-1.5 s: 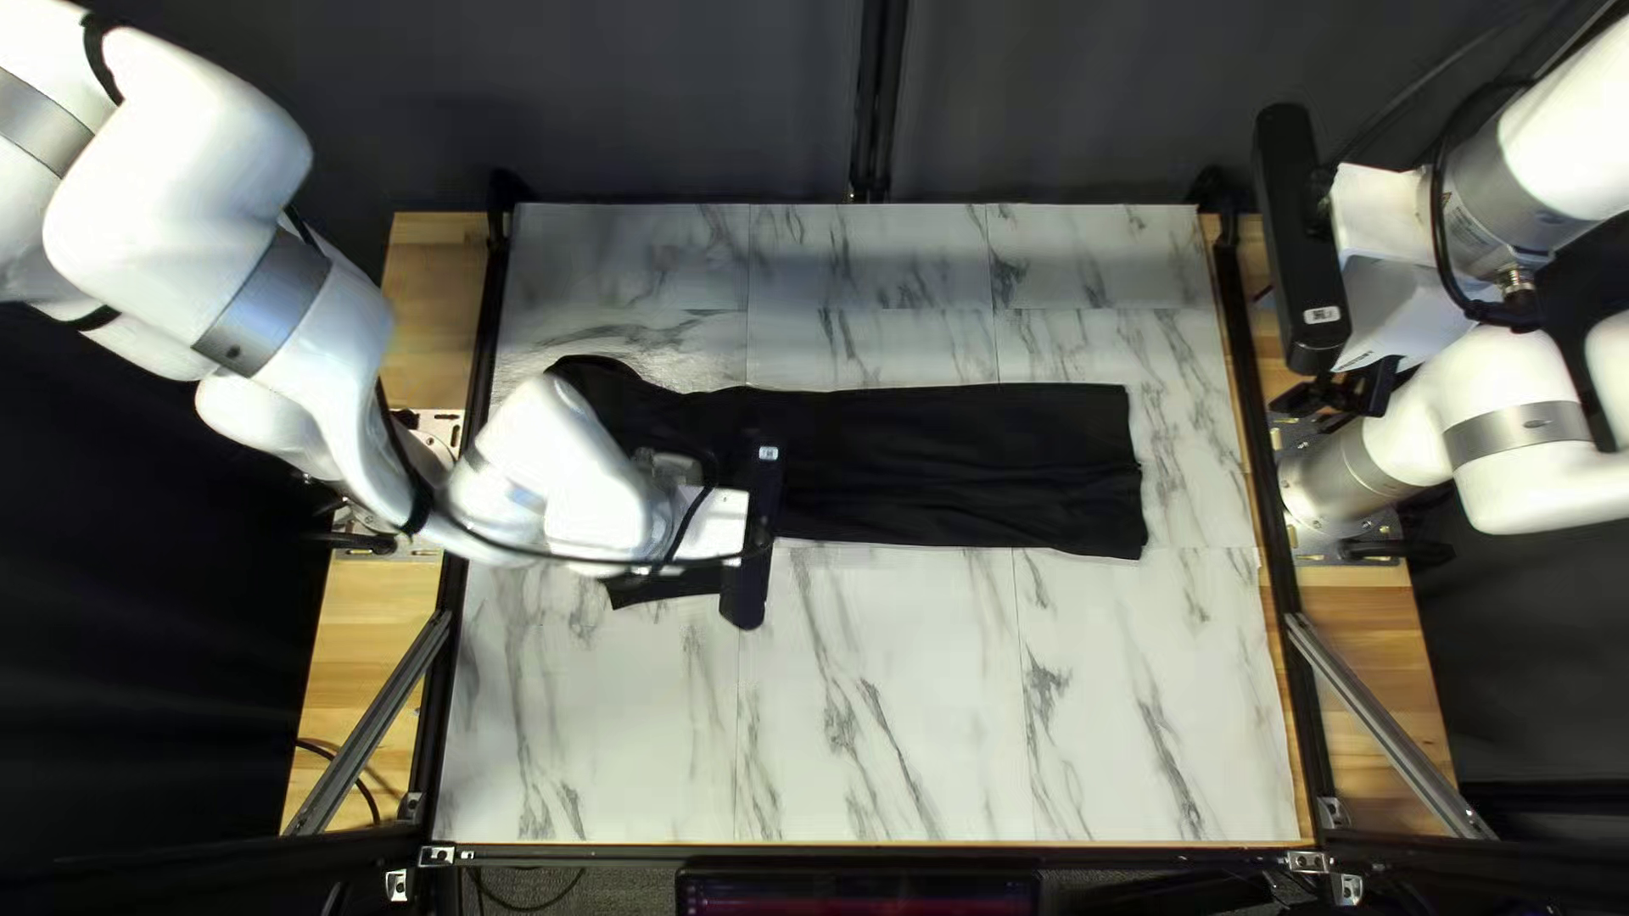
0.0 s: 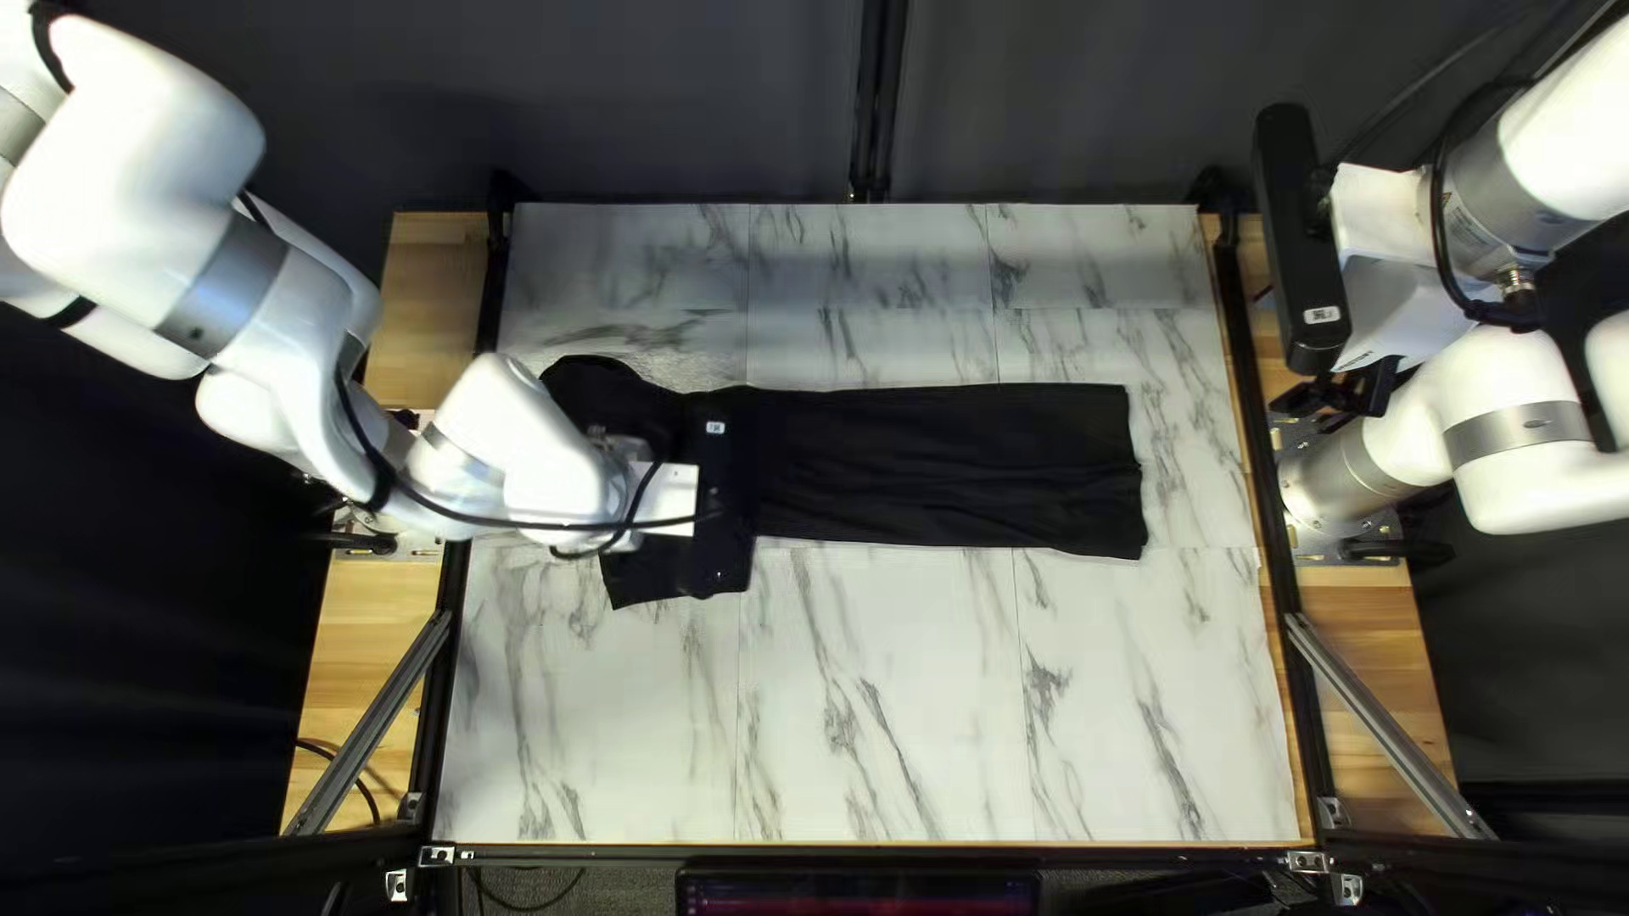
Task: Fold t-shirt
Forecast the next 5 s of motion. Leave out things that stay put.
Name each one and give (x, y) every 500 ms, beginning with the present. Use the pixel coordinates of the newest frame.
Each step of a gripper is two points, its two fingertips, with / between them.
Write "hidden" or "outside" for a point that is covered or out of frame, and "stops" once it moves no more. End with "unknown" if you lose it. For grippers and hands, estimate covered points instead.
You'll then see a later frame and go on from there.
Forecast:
left gripper: (657, 542)/(662, 445) (654, 526)/(658, 429) (652, 510)/(655, 413) (658, 476)/(667, 385) (667, 437)/(683, 351) (671, 455)/(689, 370) (667, 481)/(683, 391) (668, 534)/(689, 438) (659, 538)/(689, 445) (648, 494)/(681, 406) (633, 517)/(678, 434)

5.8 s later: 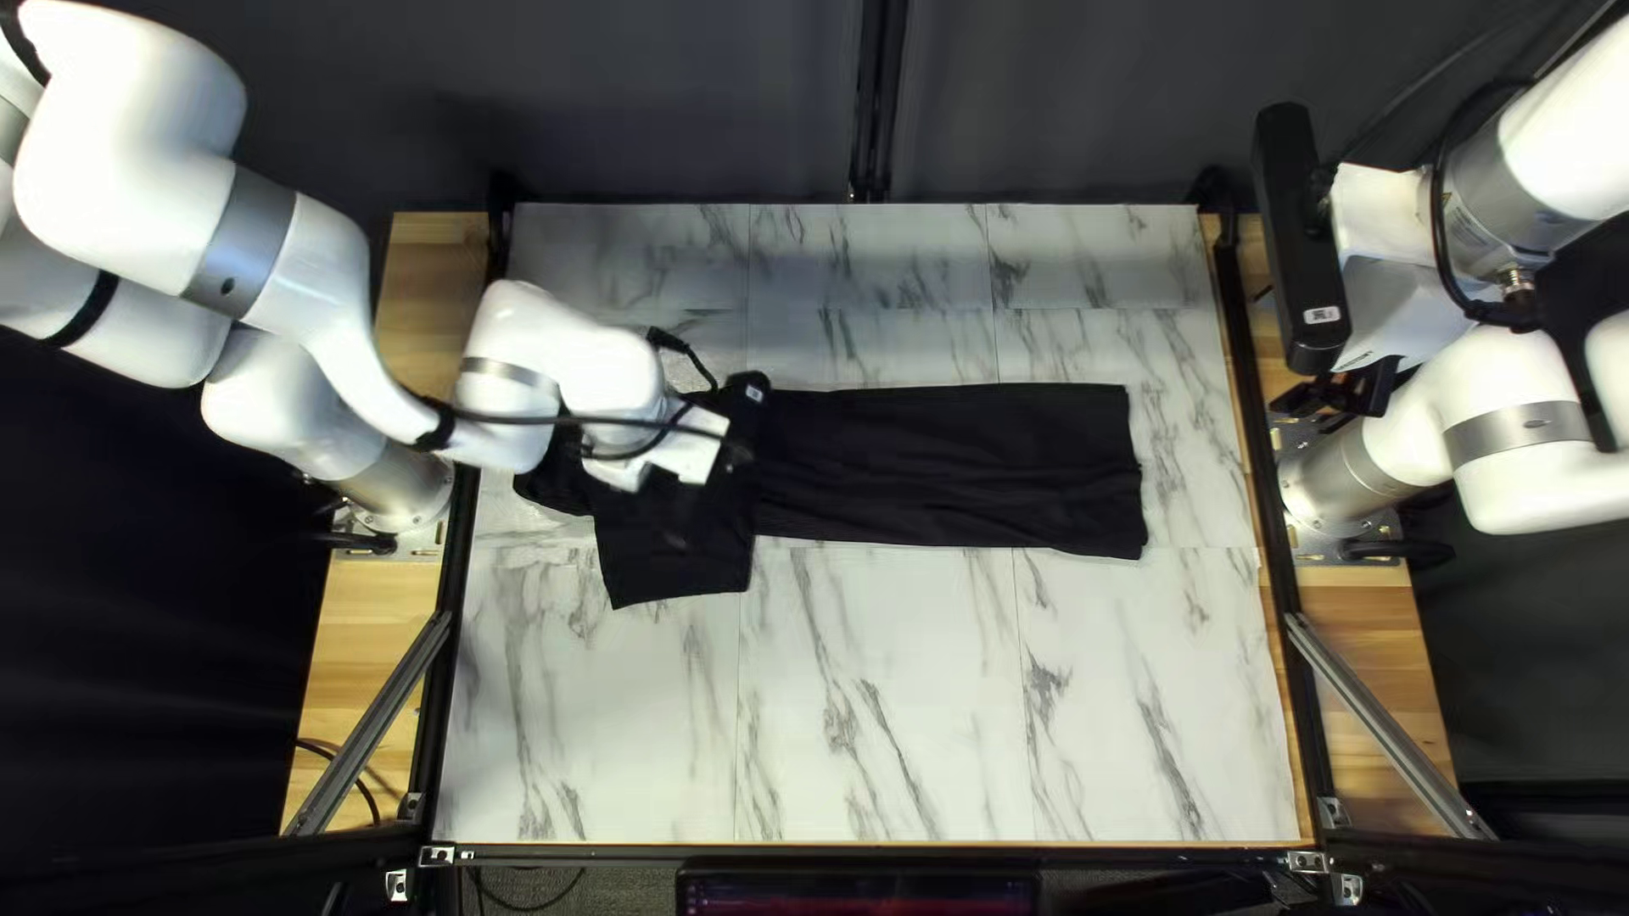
left gripper: (626, 509)/(669, 430) (626, 565)/(678, 485) (620, 577)/(672, 495) (628, 541)/(668, 468) (648, 537)/(676, 471) (659, 580)/(686, 509) (657, 613)/(686, 536) (656, 626)/(685, 542) (659, 640)/(685, 547) (668, 636)/(687, 541) (678, 631)/(689, 534)

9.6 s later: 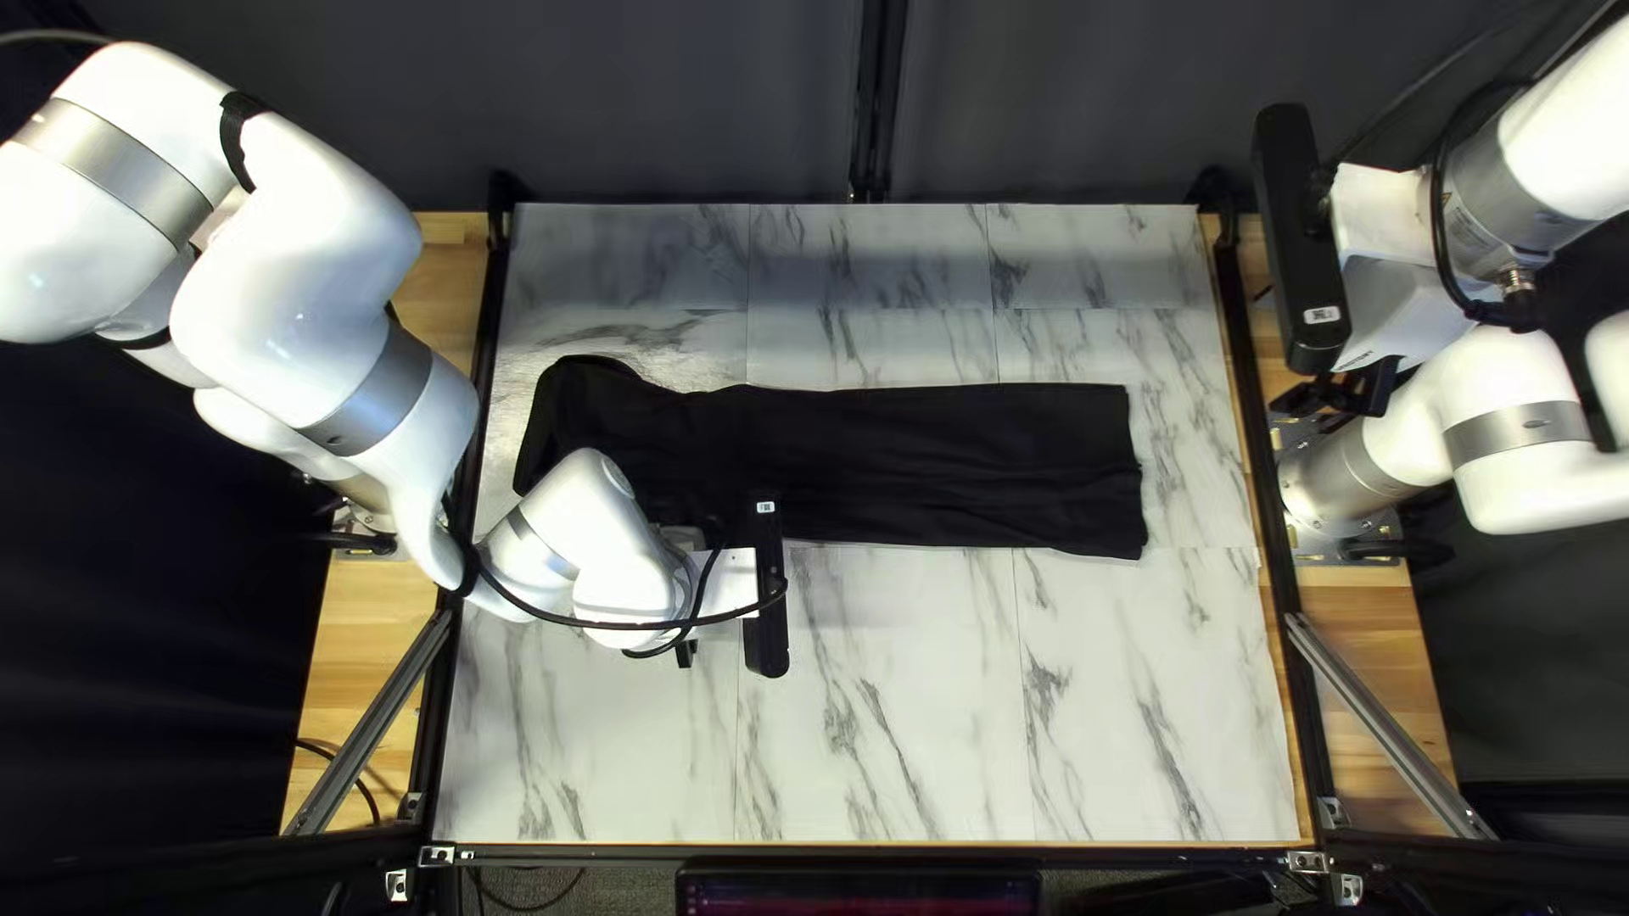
left gripper: (687, 649)/(687, 550) (696, 653)/(694, 554) (707, 632)/(703, 535) (706, 620)/(701, 523) (704, 618)/(697, 522) (704, 623)/(696, 526) stops

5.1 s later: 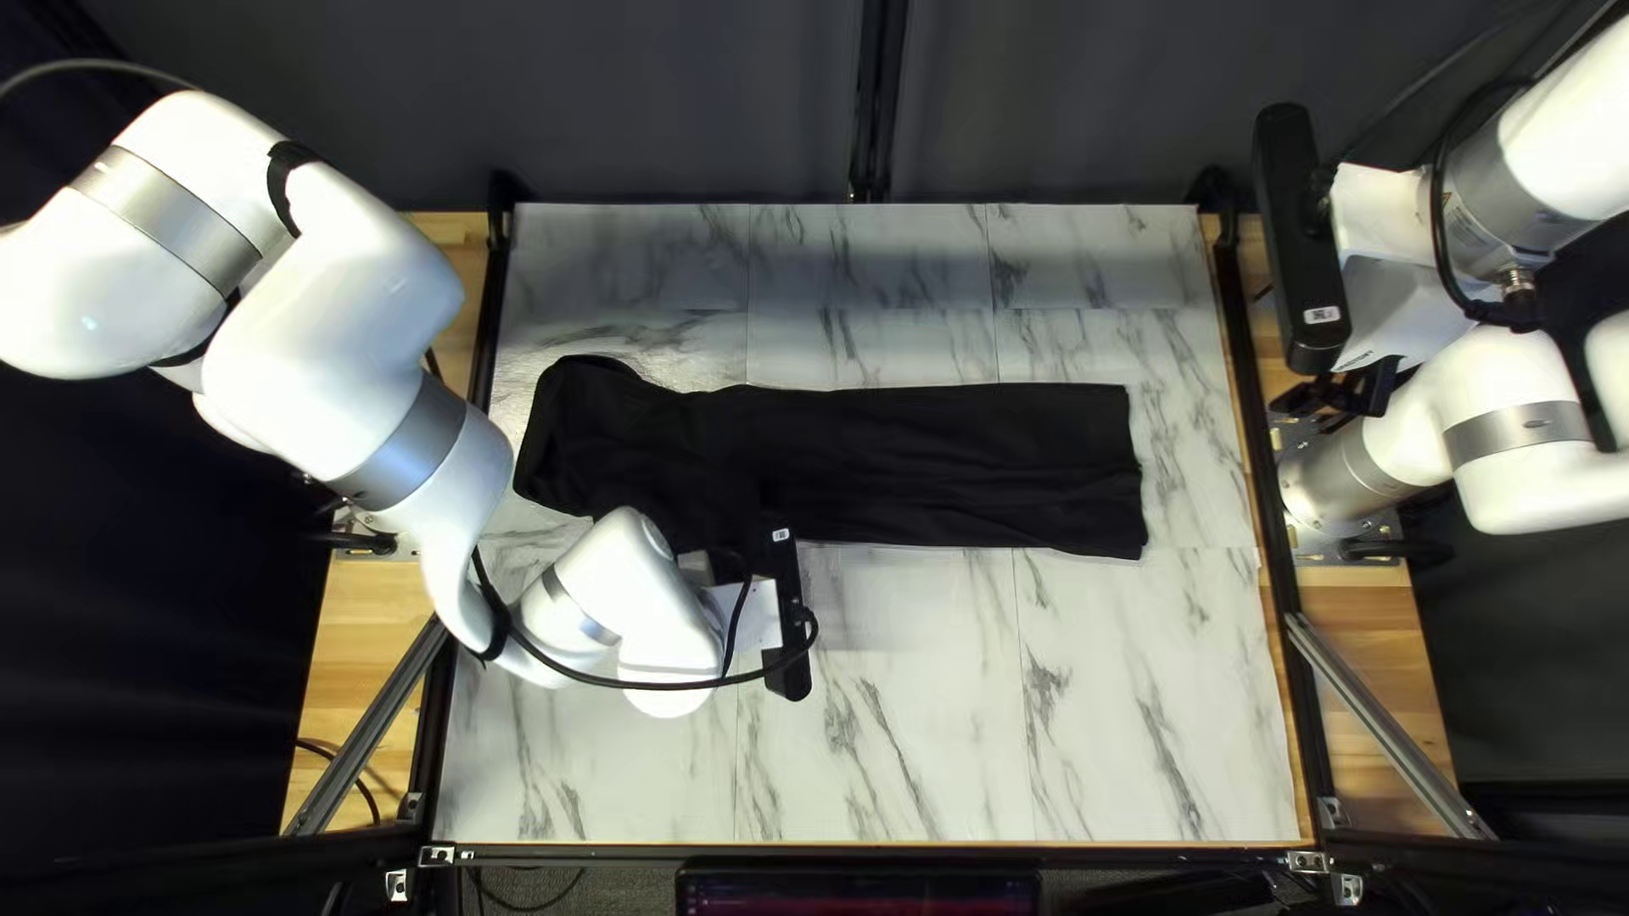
left gripper: (703, 639)/(697, 544) (707, 629)/(700, 532) (710, 639)/(703, 542) (713, 619)/(705, 522) stops

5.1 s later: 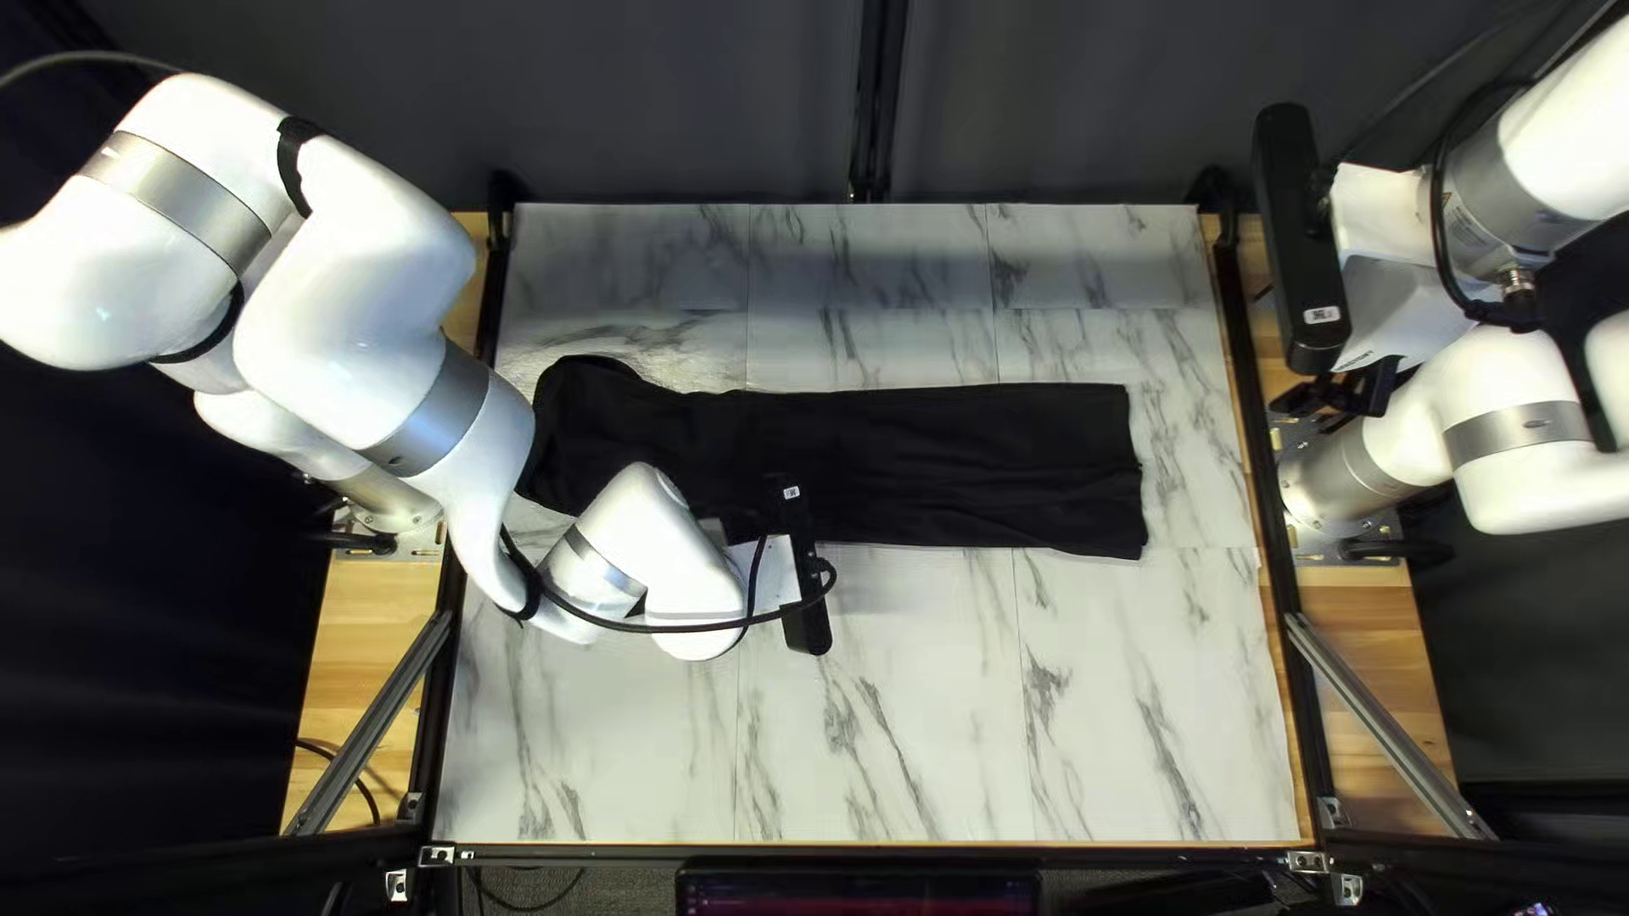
left gripper: (720, 611)/(710, 514) (720, 618)/(708, 521) (697, 588)/(685, 494) (687, 561)/(678, 469) (677, 550)/(671, 458) (672, 547)/(667, 455) (672, 541)/(667, 449) (661, 507)/(657, 418) (652, 482)/(650, 395) (672, 553)/(673, 460) (683, 580)/(689, 486)

